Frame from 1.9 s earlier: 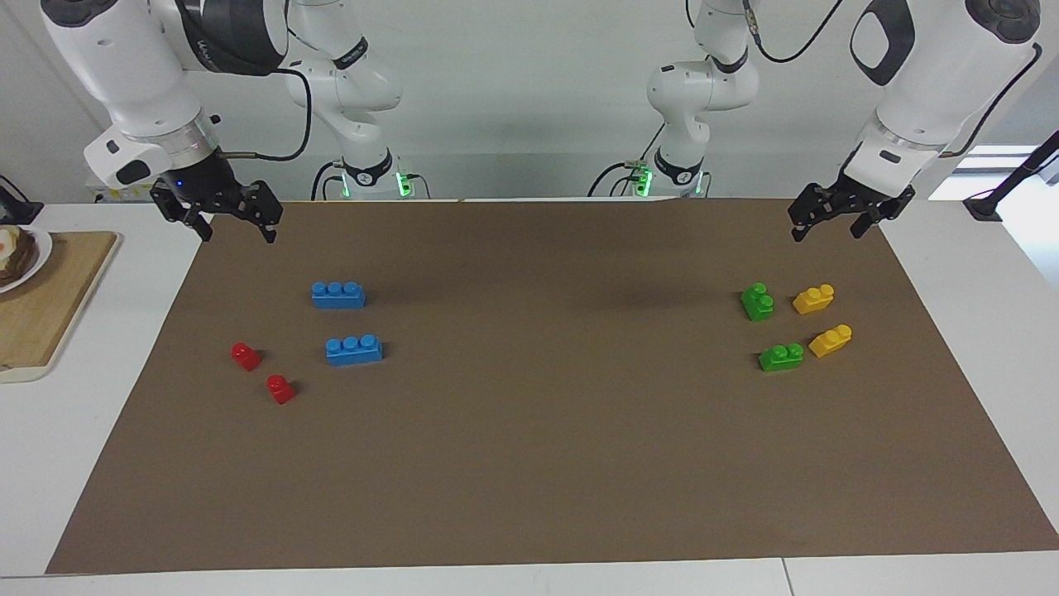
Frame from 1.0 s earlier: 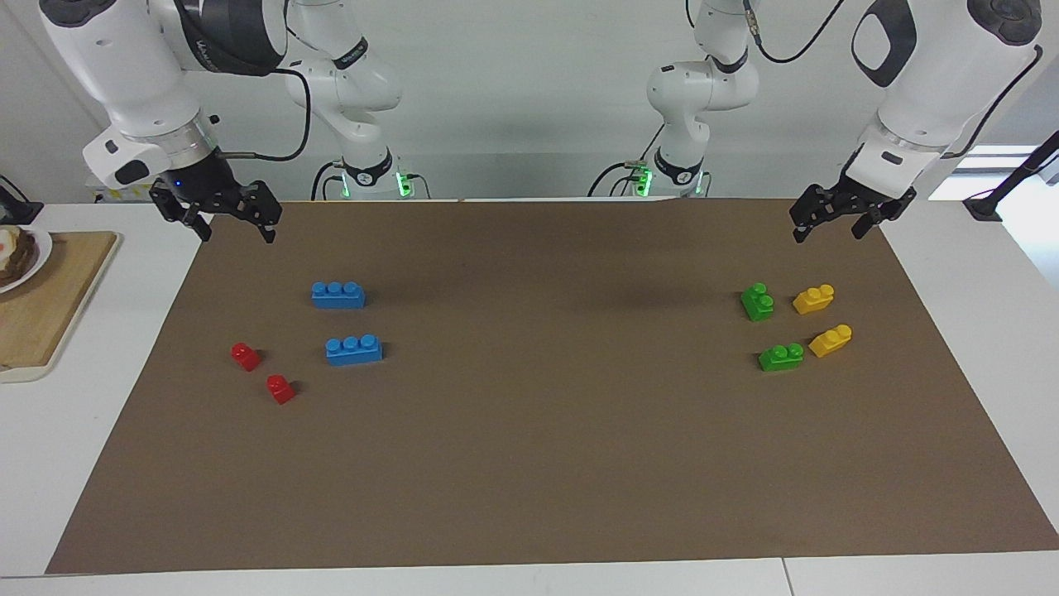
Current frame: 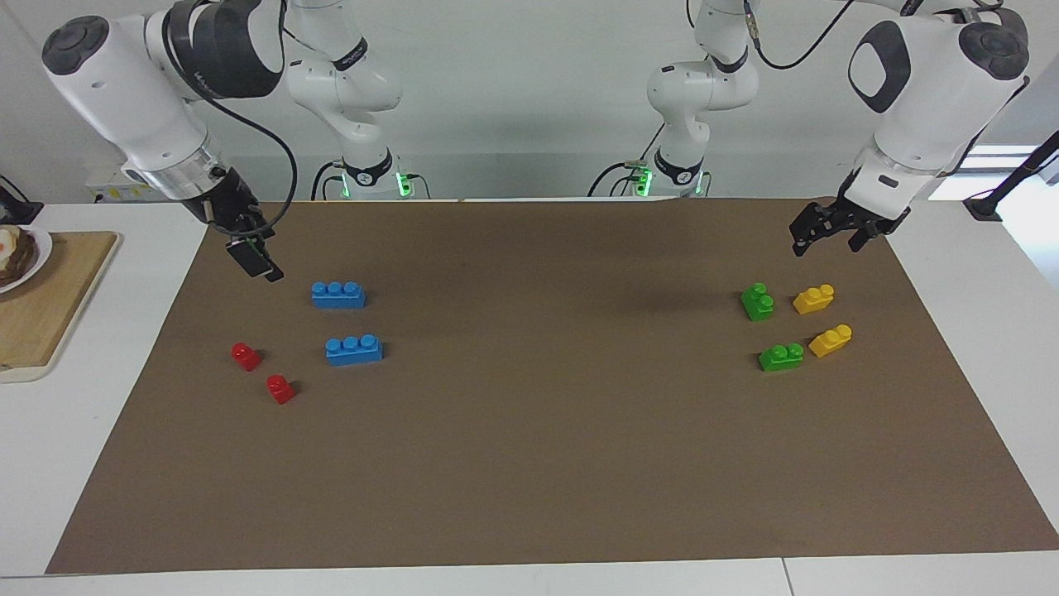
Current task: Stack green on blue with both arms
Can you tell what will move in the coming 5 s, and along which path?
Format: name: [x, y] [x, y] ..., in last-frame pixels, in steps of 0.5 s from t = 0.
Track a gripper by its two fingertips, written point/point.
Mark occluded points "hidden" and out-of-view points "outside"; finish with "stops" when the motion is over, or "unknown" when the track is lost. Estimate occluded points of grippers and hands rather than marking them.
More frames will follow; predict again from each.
blue brick: [354, 349] [354, 349] [354, 349] [354, 349] [354, 349] [354, 349] [354, 349] [356, 353] [377, 351] [455, 338] [499, 332]
robot's left gripper: [802, 251]/[853, 246] [796, 260]/[846, 255] [771, 275]/[817, 270] [757, 282]/[800, 277] [749, 291]/[791, 286] [745, 294]/[785, 290] [741, 300]/[781, 295] [740, 302]/[780, 297] [740, 303]/[779, 298] [743, 303]/[769, 300] [752, 305]/[767, 303]
robot's right gripper: [269, 238]/[277, 277] [283, 274]/[279, 318] [311, 302]/[307, 345] [322, 306]/[317, 349] [329, 322]/[323, 364] [336, 328]/[331, 370] [336, 335]/[332, 376] [340, 352]/[339, 367] [359, 352]/[359, 367] [431, 341]/[432, 356] [490, 328]/[493, 343]

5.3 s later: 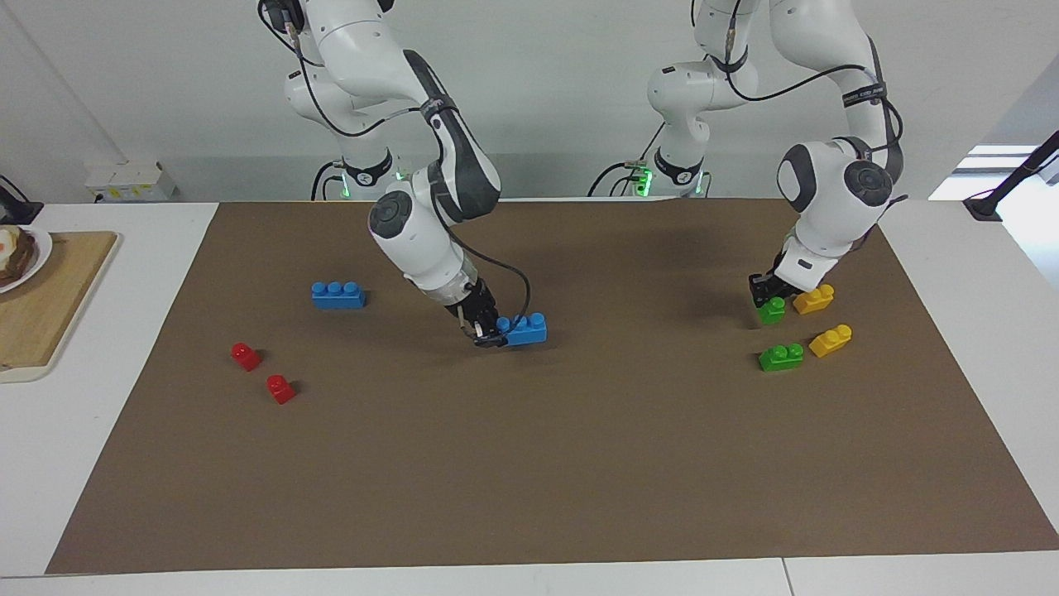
blue brick: [521, 329] [548, 333] [551, 335] stops
green brick: [769, 306] [759, 308] [721, 302] [683, 297] [646, 296] [615, 303] [588, 316] [571, 324] stops
robot's left gripper: [759, 305]/[774, 303] [749, 308]/[763, 304] [725, 307]/[737, 300] [677, 304]/[685, 293] [641, 302]/[642, 288] [613, 314]/[607, 301] [582, 326]/[577, 312] [570, 337]/[565, 323] [569, 336]/[565, 322] [563, 335]/[559, 321] [560, 334]/[556, 320]
robot's right gripper: [503, 330]/[505, 344] [531, 332]/[532, 345] stops

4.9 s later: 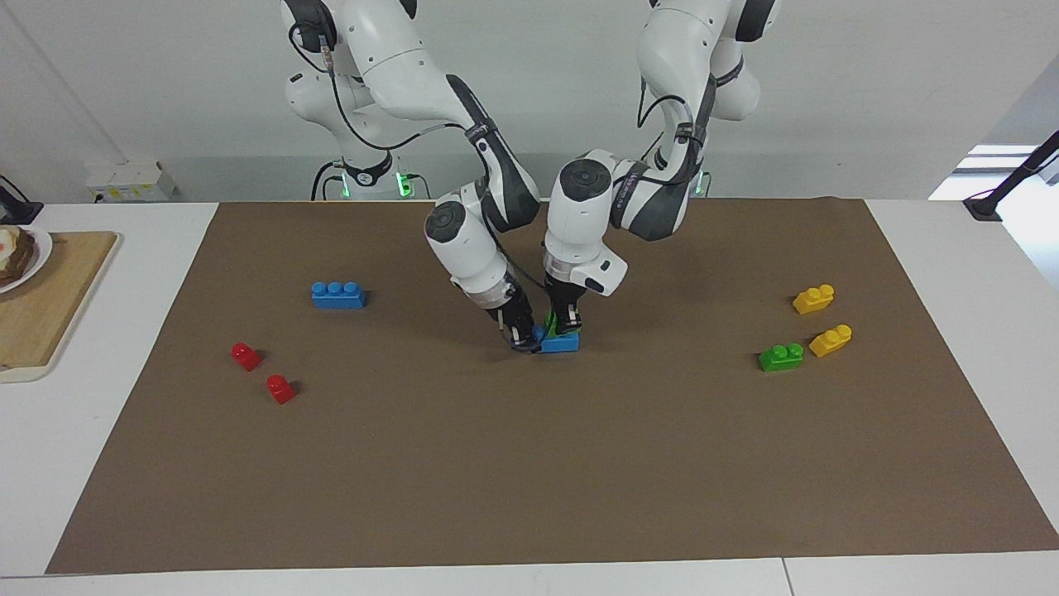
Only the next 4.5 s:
robot's left gripper: [560, 334]/[556, 320] [560, 335]/[556, 322] [565, 339]/[560, 315] [588, 331]/[581, 293] [663, 291]/[669, 252] [743, 258]/[771, 229] [771, 248]/[815, 233] [770, 246]/[817, 237] stops
robot's right gripper: [536, 337]/[537, 351] [536, 337]/[537, 351] [536, 337]/[537, 351] [533, 338]/[534, 353] [511, 339]/[510, 370] [461, 340]/[453, 378] [361, 326]/[376, 357] [272, 283]/[312, 298] [234, 246]/[288, 247] [227, 245]/[283, 247]

